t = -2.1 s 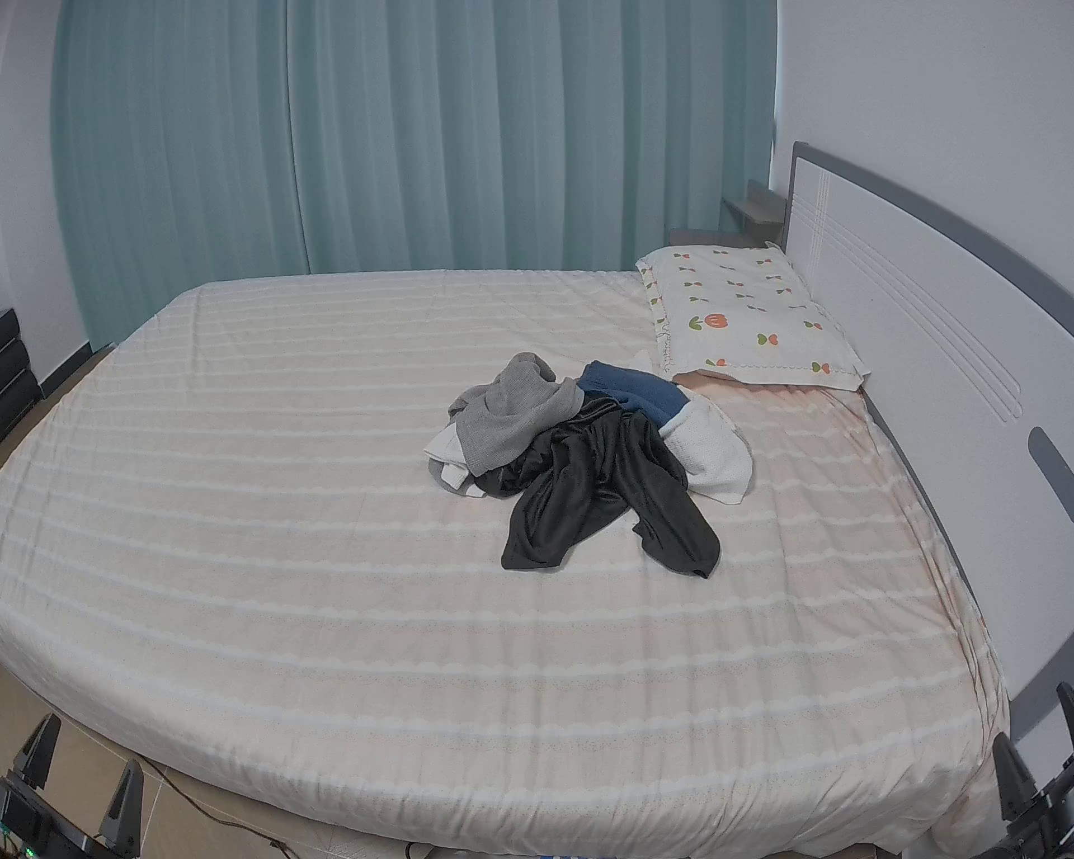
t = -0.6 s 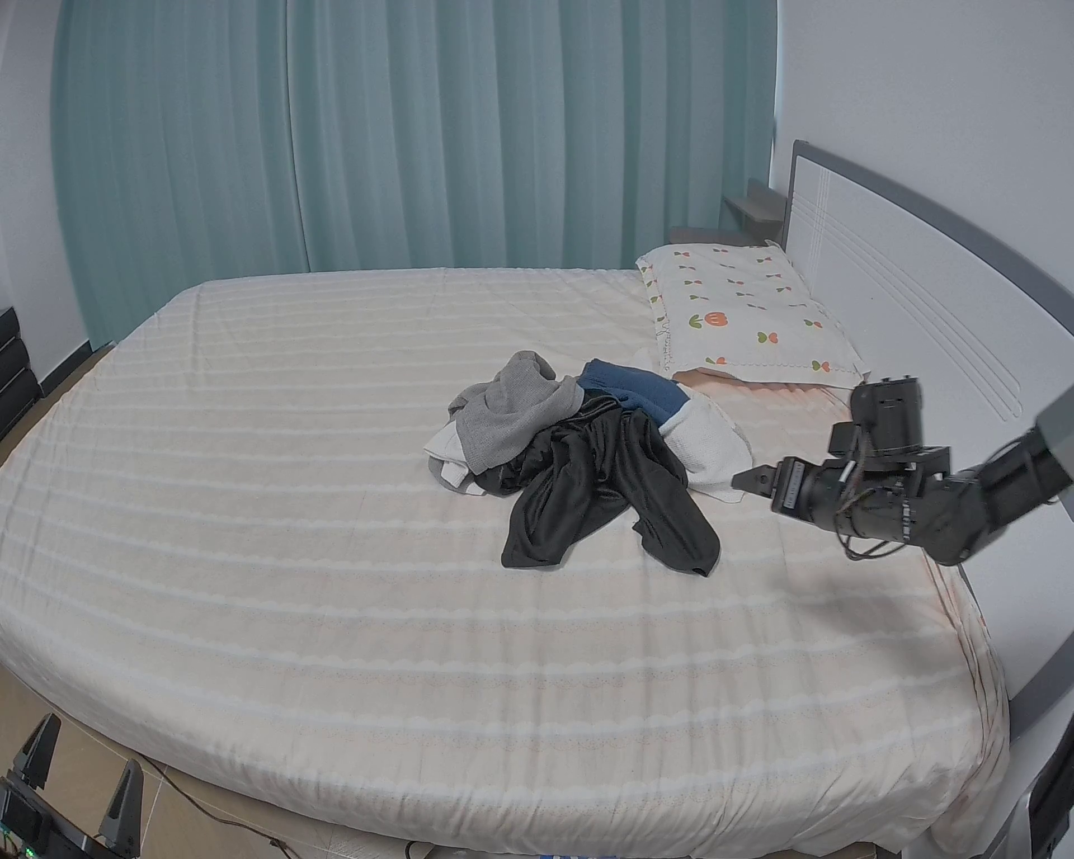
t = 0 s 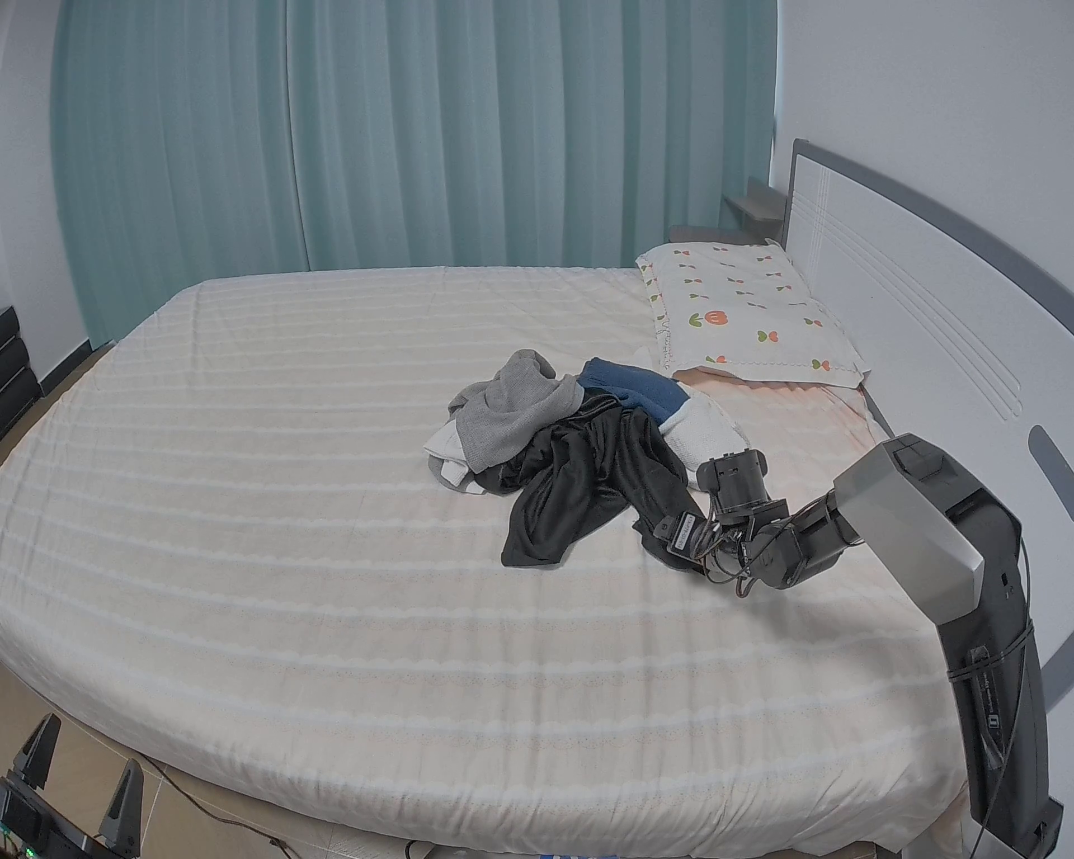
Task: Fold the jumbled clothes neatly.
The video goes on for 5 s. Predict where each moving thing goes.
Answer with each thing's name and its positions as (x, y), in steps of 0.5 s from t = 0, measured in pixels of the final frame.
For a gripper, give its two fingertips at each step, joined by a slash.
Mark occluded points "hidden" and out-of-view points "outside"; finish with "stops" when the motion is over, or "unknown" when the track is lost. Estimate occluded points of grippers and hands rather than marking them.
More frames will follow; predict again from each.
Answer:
black T-shirt: (604, 483) (604, 483) (601, 483) (624, 506) (646, 532) (659, 546) (666, 541) (672, 535) (681, 534) (700, 535) (713, 536)
robot's left gripper: (56, 716)/(133, 761) (56, 716)/(133, 761) (56, 716)/(133, 761) (56, 716)/(133, 761) (28, 686)/(101, 739) (73, 594)/(145, 651) (271, 567)/(358, 605) (483, 603)/(571, 638) (545, 581)/(628, 606) (544, 560)/(622, 566) (516, 553)/(588, 548)
robot's right gripper: (663, 524)/(722, 549) (665, 518)/(709, 540) (675, 532)/(678, 535) (724, 532)/(727, 536) (783, 562)/(784, 567) (799, 523)/(800, 528) (811, 491)/(811, 496) (817, 467)/(817, 473) (831, 455)/(831, 461) (863, 431)/(861, 437) (872, 425)/(870, 431)

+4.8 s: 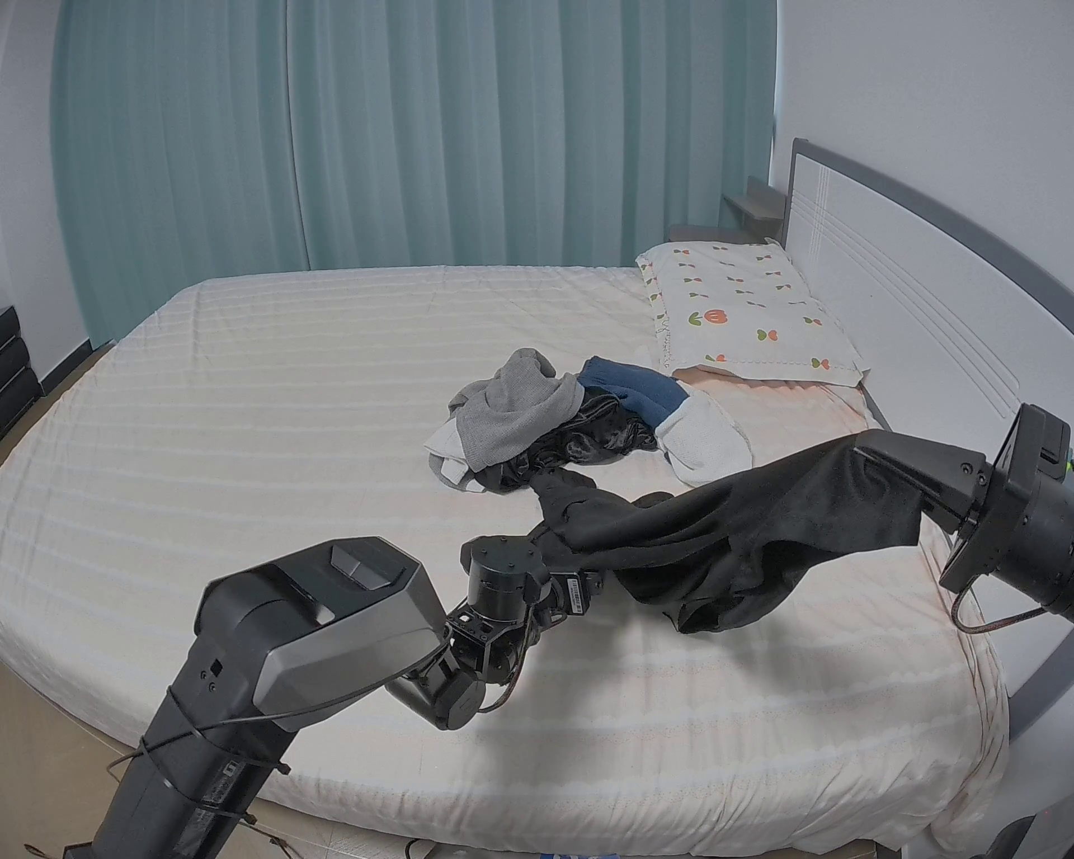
black T-shirt: (713, 534) (712, 540) (671, 565) (633, 570) (611, 533) (601, 529) (587, 575) (587, 562) (591, 562) stops
robot's left gripper: (525, 553)/(600, 552) (517, 562)/(534, 559) (451, 534)/(455, 532) (393, 542)/(396, 539) (321, 498)/(323, 493) (306, 481)/(307, 476) (324, 514)/(326, 509) (332, 515)/(334, 510) (330, 513)/(332, 508) (325, 505)/(326, 500) (316, 496)/(317, 491)
robot's right gripper: (871, 425)/(870, 431) (865, 433)/(864, 439) (839, 457)/(839, 463) (829, 411)/(829, 416) (892, 342)/(892, 347) (880, 367)/(879, 371) (830, 429)/(830, 433) (828, 432)/(829, 436) (828, 430)/(828, 434) (833, 422)/(834, 426) (832, 404)/(833, 408)

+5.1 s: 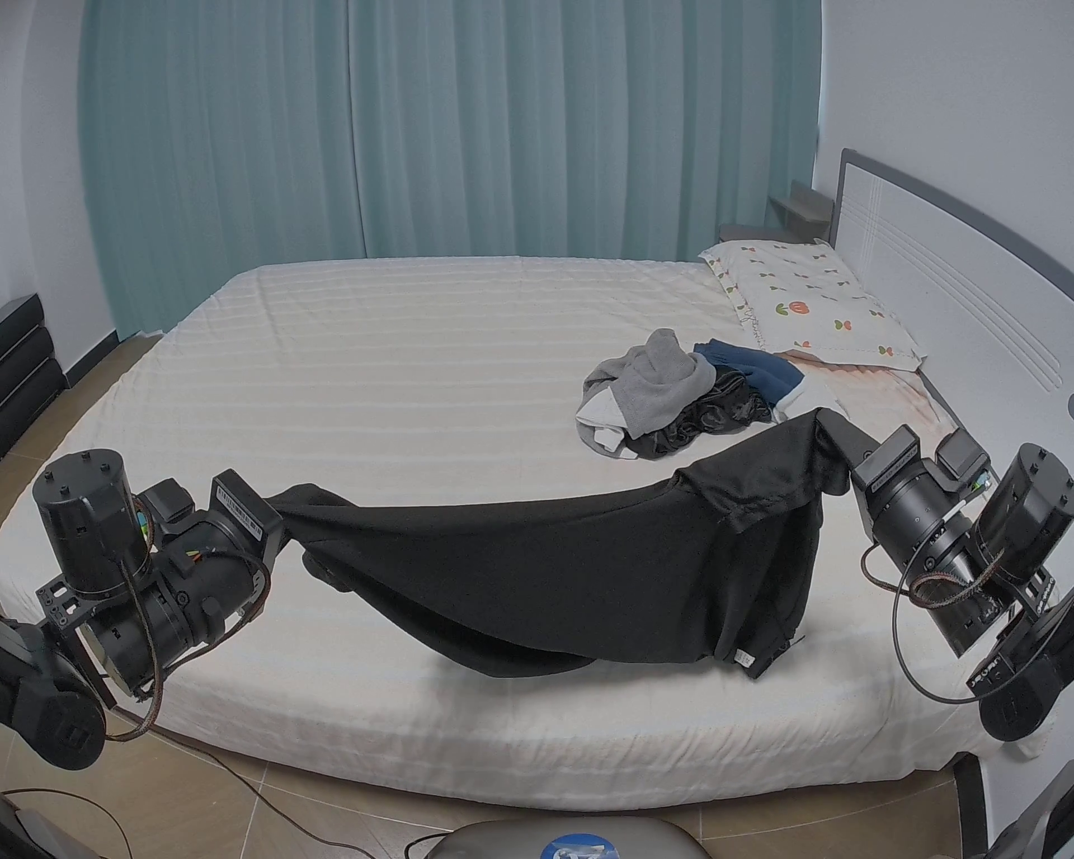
black T-shirt: (597, 560) (601, 565) (604, 572) (607, 580) (602, 552) (595, 515) (589, 477) (612, 448) (620, 456) (622, 513) (623, 581)
robot's left gripper: (315, 497)/(317, 491) (314, 497)/(316, 492) (316, 502)/(318, 497) (318, 505)/(320, 500) (328, 525)/(331, 520) (326, 520)/(329, 515) (277, 424)/(278, 418) (292, 356)/(295, 350) (353, 371)/(356, 366) (398, 400)/(401, 395) (422, 464)/(424, 461)
robot's right gripper: (830, 407)/(831, 411) (829, 408)/(830, 412) (825, 409)/(826, 413) (826, 412)/(827, 416) (822, 442)/(823, 445) (871, 403)/(871, 406) (984, 195)/(984, 202) (942, 102)/(944, 107) (875, 144)/(877, 148) (833, 208)/(835, 211) (780, 319)/(783, 322)

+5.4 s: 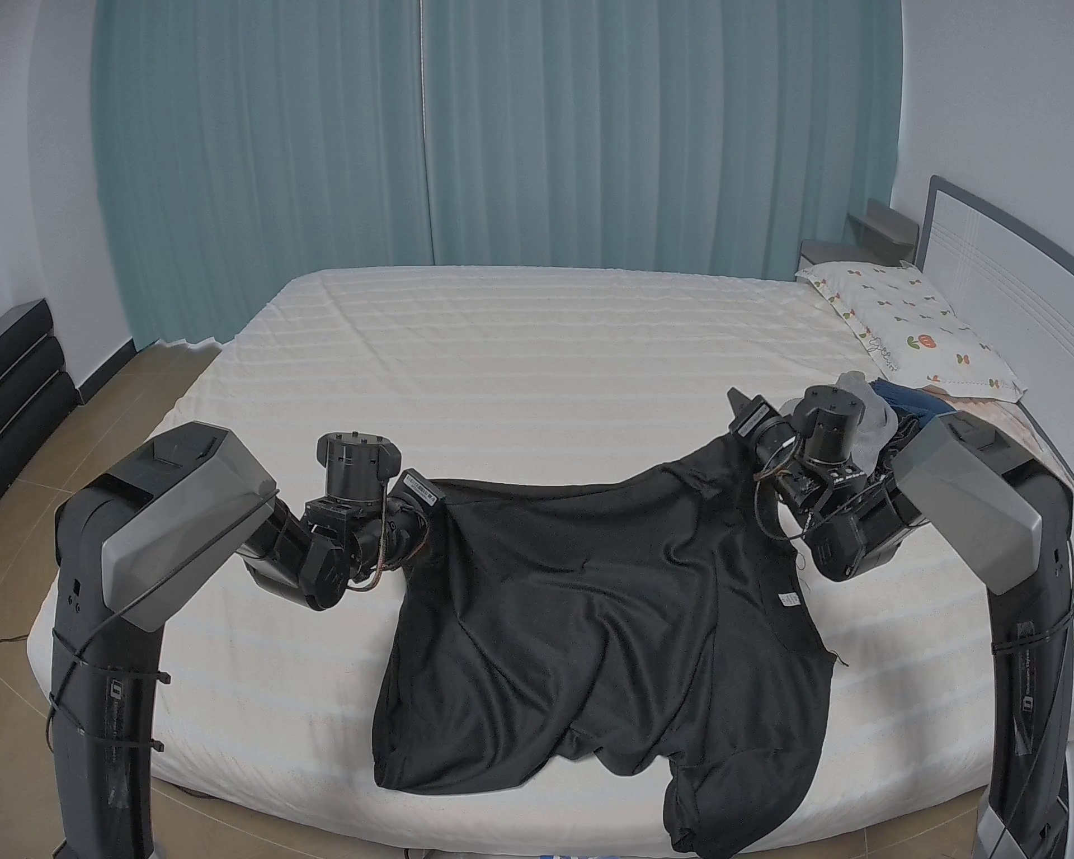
black T-shirt: (624, 634) (621, 646) (621, 649) (618, 641) (615, 633) (611, 601) (611, 593) stops
robot's left gripper: (427, 514)/(441, 493) (391, 550)/(430, 494) (392, 571)/(432, 511) (372, 596)/(409, 529) (371, 665)/(411, 602) (363, 681)/(412, 626) (383, 685)/(439, 641) (389, 685)/(429, 661) (382, 689)/(385, 687) (335, 653)/(339, 650) (346, 658)/(349, 655)
robot's right gripper: (739, 387)/(766, 412) (751, 420)/(799, 455) (760, 476)/(808, 511) (769, 542)/(812, 585) (791, 619)/(832, 659) (789, 641)/(831, 679) (777, 639)/(819, 674) (774, 654)/(818, 686) (774, 668)/(819, 696) (764, 664)/(810, 691) (754, 663)/(800, 689)

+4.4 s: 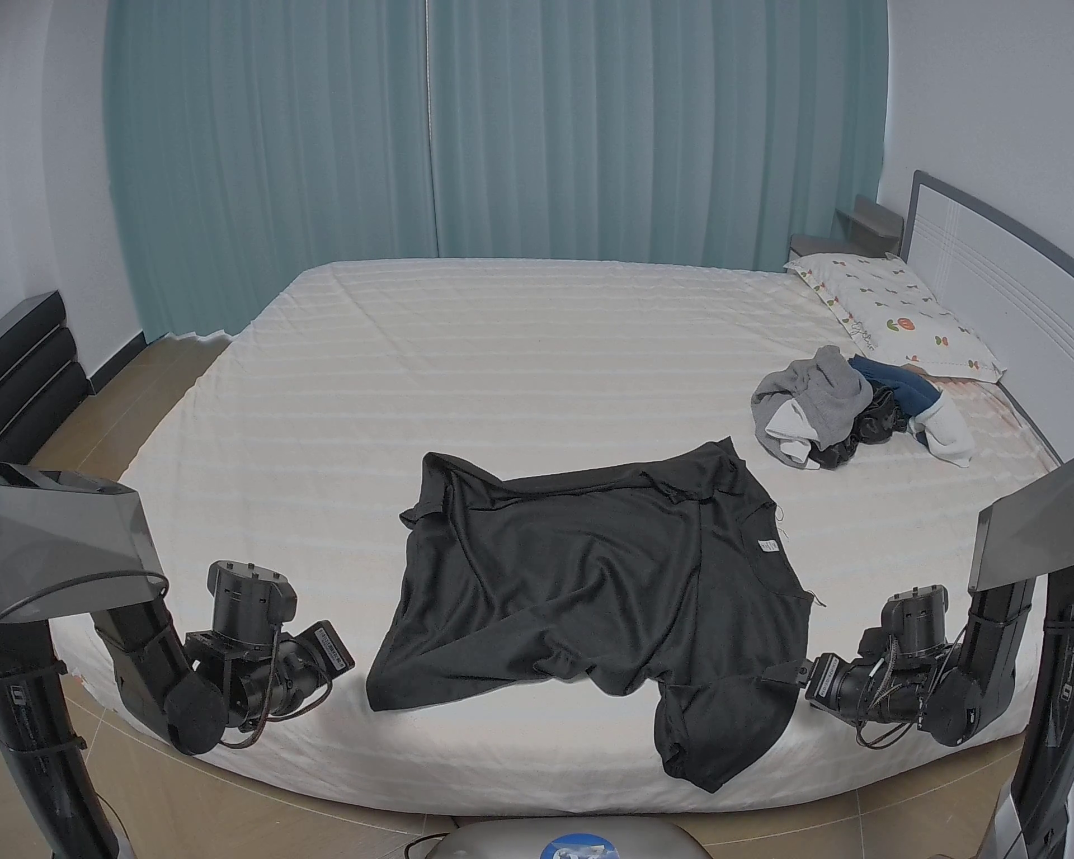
black T-shirt: (607, 591) (607, 591) (607, 591) (622, 589) (632, 589) (633, 590) (633, 591) (633, 591) (633, 591) (627, 590) (622, 589)
robot's left gripper: (339, 653)/(342, 651) (341, 655)/(345, 653) (354, 667)/(357, 665) (375, 683)/(378, 681) (391, 687)/(395, 685) (392, 665)/(395, 663) (380, 678)/(403, 661) (372, 695)/(431, 655) (397, 676)/(413, 668) (356, 656)/(359, 653) (336, 636)/(340, 633)
robot's right gripper: (768, 667)/(814, 695) (757, 663)/(802, 689) (785, 674)/(791, 676) (842, 669)/(845, 669) (866, 643)/(868, 644) (871, 629)/(880, 634) (853, 615)/(885, 643) (852, 615)/(884, 643) (849, 619)/(881, 647) (838, 637)/(871, 665) (821, 675)/(859, 692)

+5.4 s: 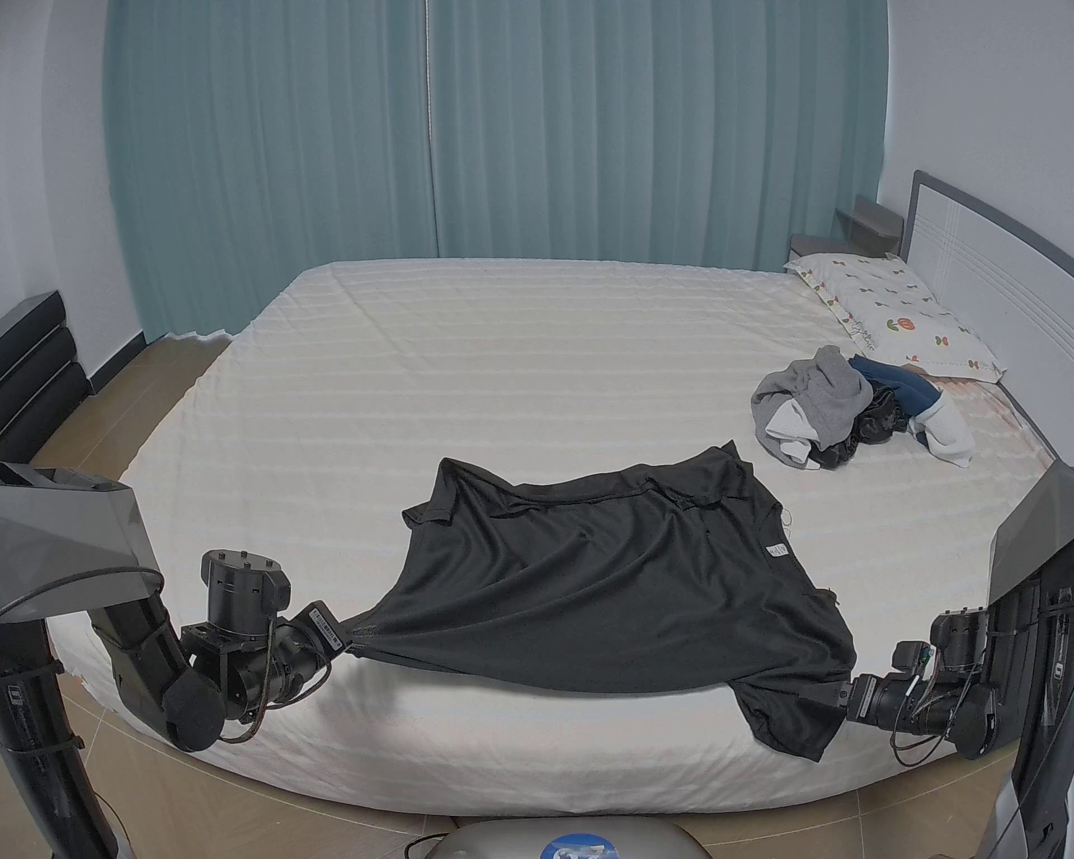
black T-shirt: (621, 589) (620, 593) (617, 606) (613, 620) (611, 624) (611, 632) (613, 648) (614, 661) (616, 678) stops
robot's left gripper: (335, 632)/(338, 630) (324, 637)/(327, 635) (310, 676)/(314, 675) (319, 721)/(323, 720) (302, 720)/(370, 696) (319, 681)/(378, 639) (327, 668)/(381, 617) (334, 666)/(387, 615) (345, 632)/(392, 576) (372, 595)/(419, 543) (382, 593)/(428, 544)
robot's right gripper: (805, 684)/(847, 697) (843, 708)/(845, 708) (852, 727)/(854, 727) (860, 733)/(862, 733) (836, 686)/(882, 692) (824, 632)/(856, 664) (820, 631)/(852, 662) (817, 633)/(849, 665) (815, 636)/(847, 667) (804, 642)/(837, 673) (805, 635)/(837, 667)

